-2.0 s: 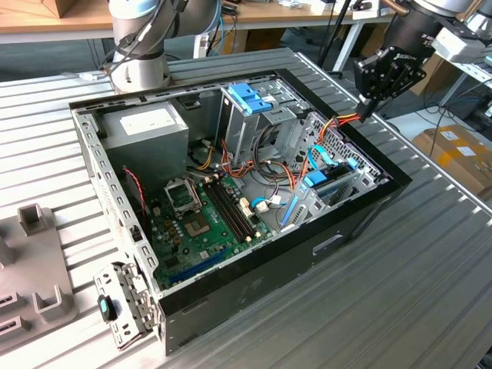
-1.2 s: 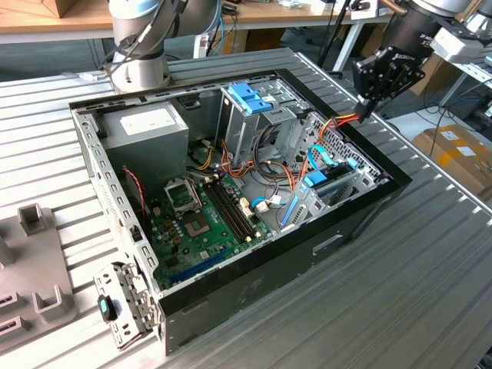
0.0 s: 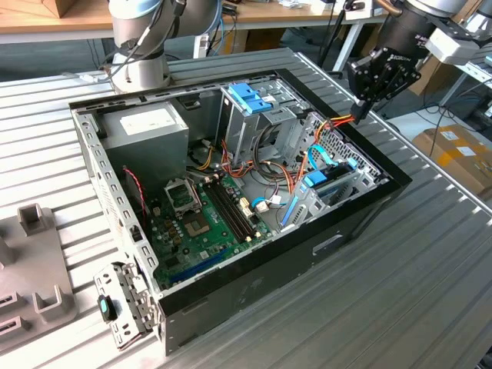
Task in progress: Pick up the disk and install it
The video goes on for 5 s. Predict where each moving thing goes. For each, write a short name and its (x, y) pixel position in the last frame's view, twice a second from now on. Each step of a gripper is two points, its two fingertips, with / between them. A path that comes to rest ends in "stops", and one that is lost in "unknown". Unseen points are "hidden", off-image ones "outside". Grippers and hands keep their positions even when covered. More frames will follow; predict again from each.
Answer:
SATA power cable connector: (355, 121) (353, 122) (351, 122) (348, 123) (345, 124) (343, 125) (340, 125) stops
gripper: (357, 114)/(360, 114) (356, 114)/(359, 114) (353, 115)/(356, 115) (349, 116)/(352, 116) (347, 117)/(350, 117) (345, 118)/(348, 118) (342, 119)/(345, 119) (339, 120)/(342, 120) stops

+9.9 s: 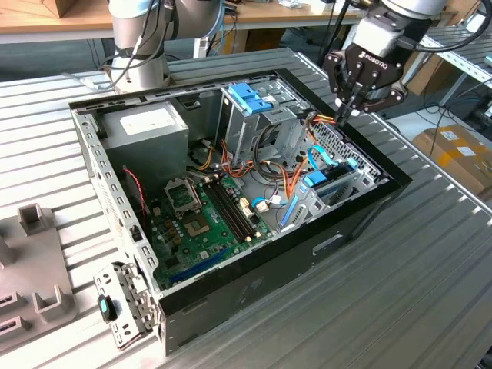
SATA power cable connector: (337, 125) (337, 125) (337, 125) (337, 125) (339, 127) (341, 129) (342, 132) (343, 135) stops
gripper: (340, 119)/(344, 121) (341, 119)/(344, 121) (341, 119)/(344, 122) (341, 120)/(344, 122) (342, 120)/(345, 123) (345, 123)/(348, 126) (348, 126)/(350, 129) (348, 129)/(351, 131) stops

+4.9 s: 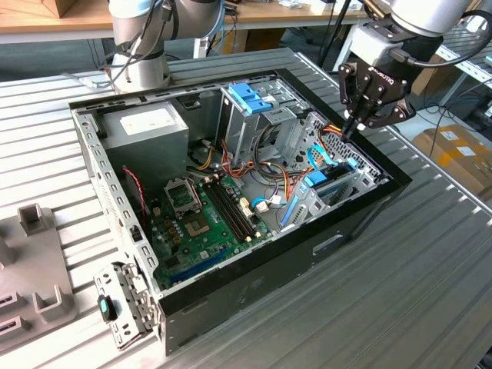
SATA power cable connector: (344, 137) (345, 138) (346, 140) (347, 141) (347, 141) (347, 141) (347, 141) (347, 142) (345, 145) (343, 147) (341, 150)
gripper: (349, 131)/(352, 134) (350, 132)/(352, 135) (351, 134)/(354, 136) (352, 135)/(354, 137) (352, 135)/(355, 137) (352, 135)/(355, 137) (351, 136)/(354, 138) (352, 137)/(355, 139) (351, 138)/(354, 141) (349, 141)/(351, 144) (345, 146)/(348, 148)

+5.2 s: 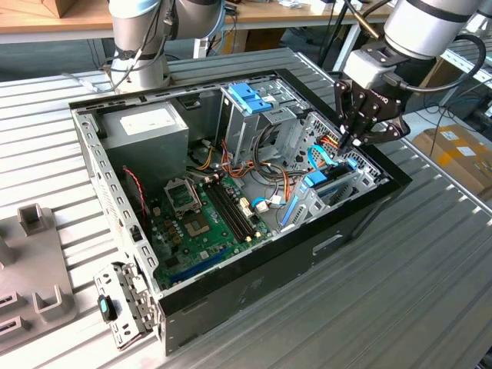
SATA power cable connector: (340, 151) (339, 153) (339, 153) (338, 154) (338, 155) (338, 156) (339, 158) (339, 161) stops
gripper: (345, 146)/(348, 148) (345, 147)/(347, 149) (344, 147)/(347, 150) (344, 147)/(346, 150) (343, 148)/(346, 151) (343, 149)/(346, 152) (344, 152)/(347, 154) (345, 154)/(347, 157) stops

